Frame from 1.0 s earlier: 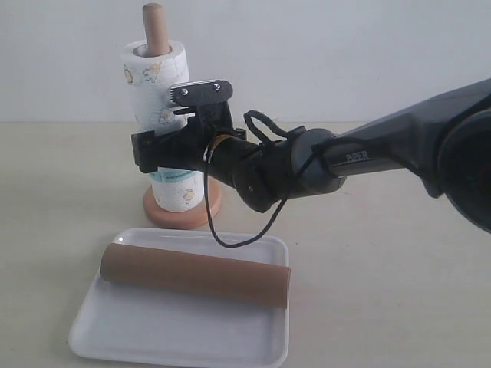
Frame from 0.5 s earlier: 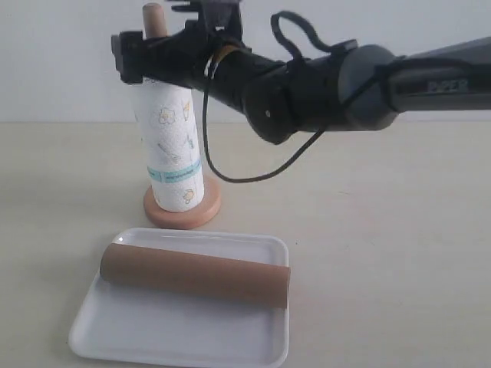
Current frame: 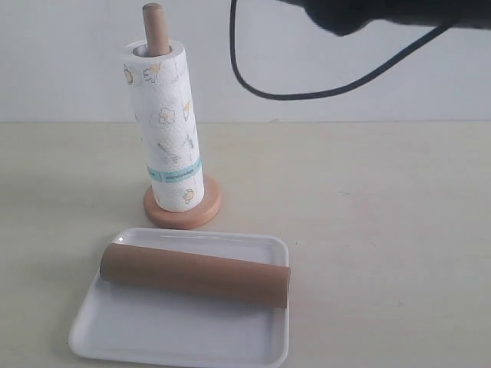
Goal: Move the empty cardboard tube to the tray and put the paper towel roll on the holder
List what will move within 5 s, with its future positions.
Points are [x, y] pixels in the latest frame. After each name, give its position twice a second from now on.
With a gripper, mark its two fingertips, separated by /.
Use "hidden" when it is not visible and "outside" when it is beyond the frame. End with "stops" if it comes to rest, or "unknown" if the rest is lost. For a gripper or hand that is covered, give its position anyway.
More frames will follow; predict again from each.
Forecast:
robot's right gripper: outside outside [258, 9]/[260, 8] [288, 148]/[290, 147] [286, 145]/[288, 144] [296, 187]/[298, 186] [365, 281]/[366, 279] outside outside outside outside

